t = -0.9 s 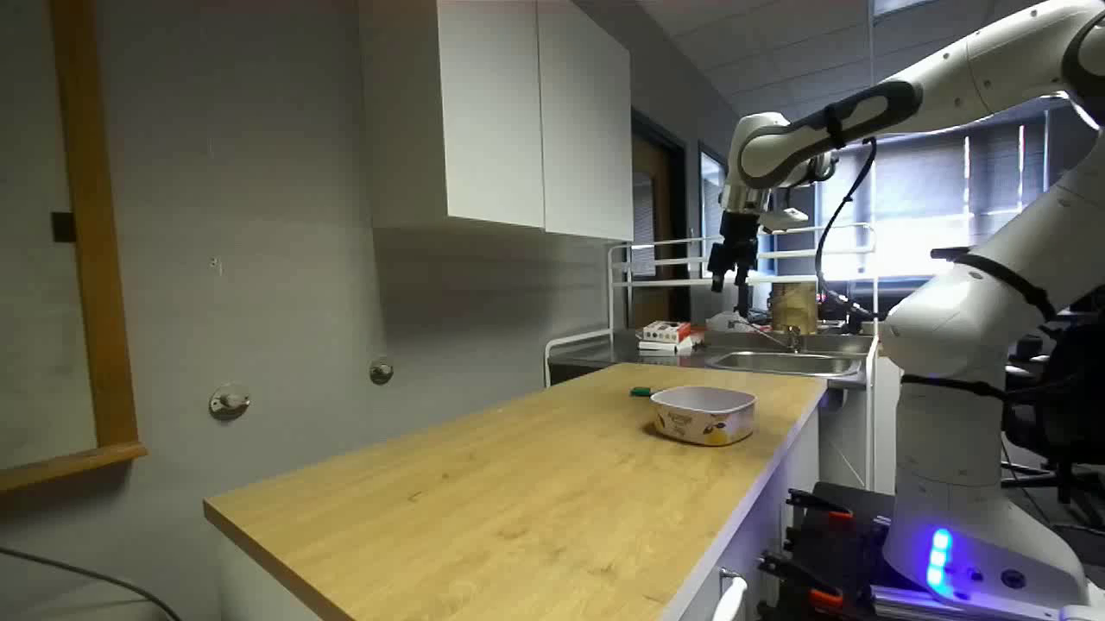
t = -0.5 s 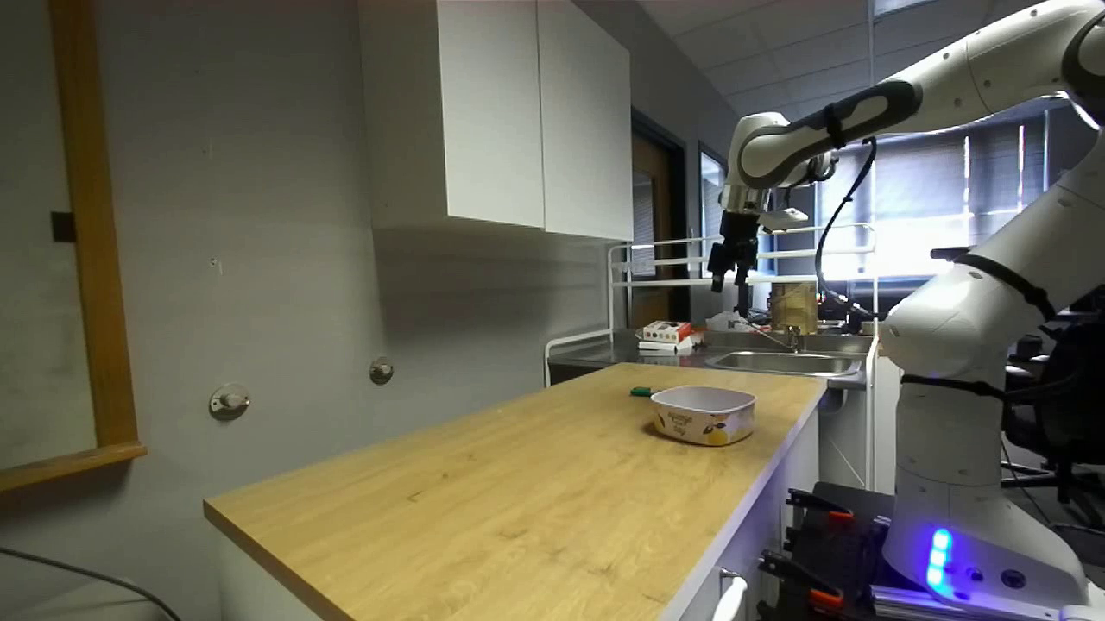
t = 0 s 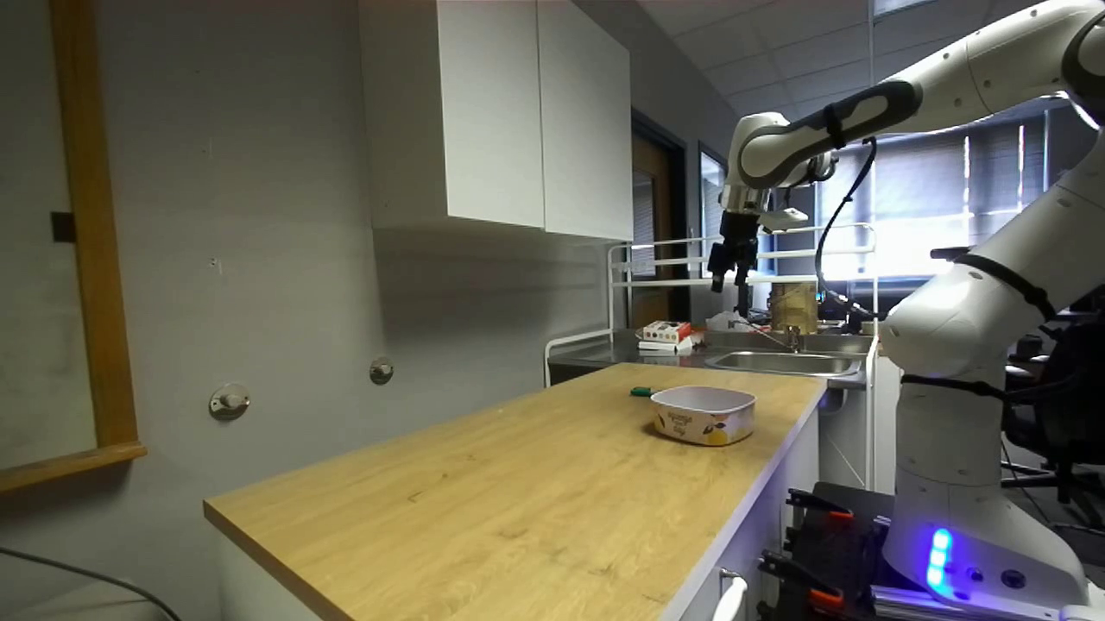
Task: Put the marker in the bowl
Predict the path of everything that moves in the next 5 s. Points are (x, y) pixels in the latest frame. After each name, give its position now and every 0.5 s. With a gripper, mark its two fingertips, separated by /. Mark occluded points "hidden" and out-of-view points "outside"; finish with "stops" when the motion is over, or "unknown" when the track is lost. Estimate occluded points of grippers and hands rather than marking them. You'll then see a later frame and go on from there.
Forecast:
green-capped marker: (654, 393) (654, 393) (654, 393) (654, 393) (654, 393) (654, 393) (654, 393) (654, 393) (654, 393) (651, 390) (646, 346)
gripper: (739, 285)/(718, 291) (734, 284)/(712, 290) (683, 283)/(662, 289) (652, 319)/(633, 327) (657, 350)/(640, 359) (664, 364)/(649, 373) (661, 372)/(648, 382) (660, 381)/(648, 391) (659, 391)/(650, 399) (653, 391)/(650, 394) (644, 346)/(640, 349)

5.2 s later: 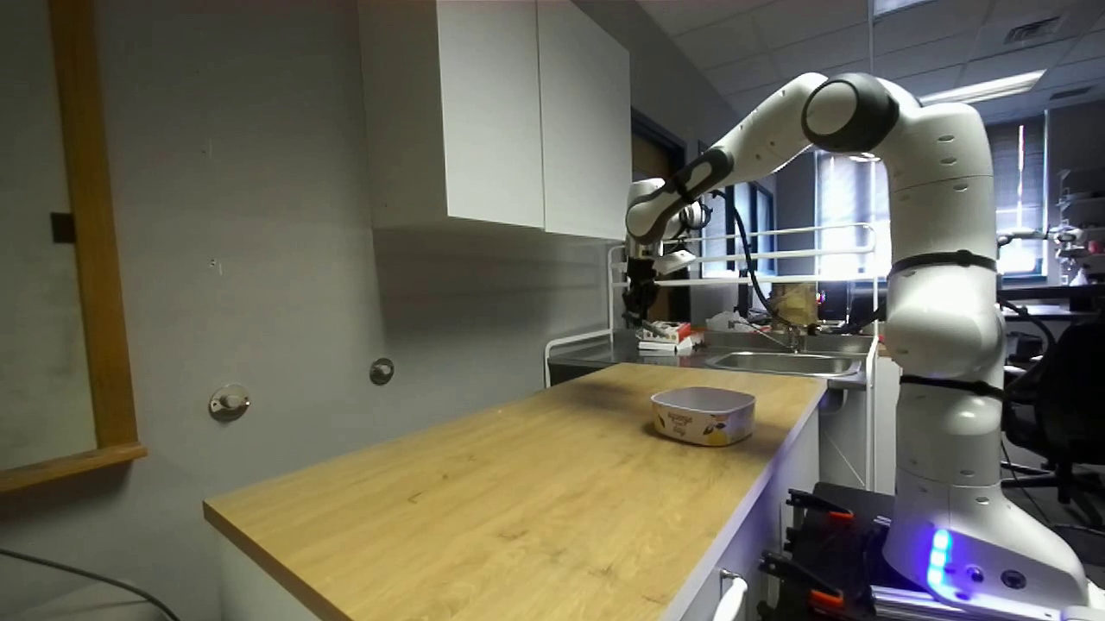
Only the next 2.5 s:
green-capped marker: (644, 324) (657, 313) (673, 343) hidden hidden hidden
gripper: (643, 321)/(638, 323) (654, 308)/(648, 310) (670, 338)/(664, 342) (686, 368)/(681, 373) (695, 377)/(690, 383) (698, 369)/(684, 386)

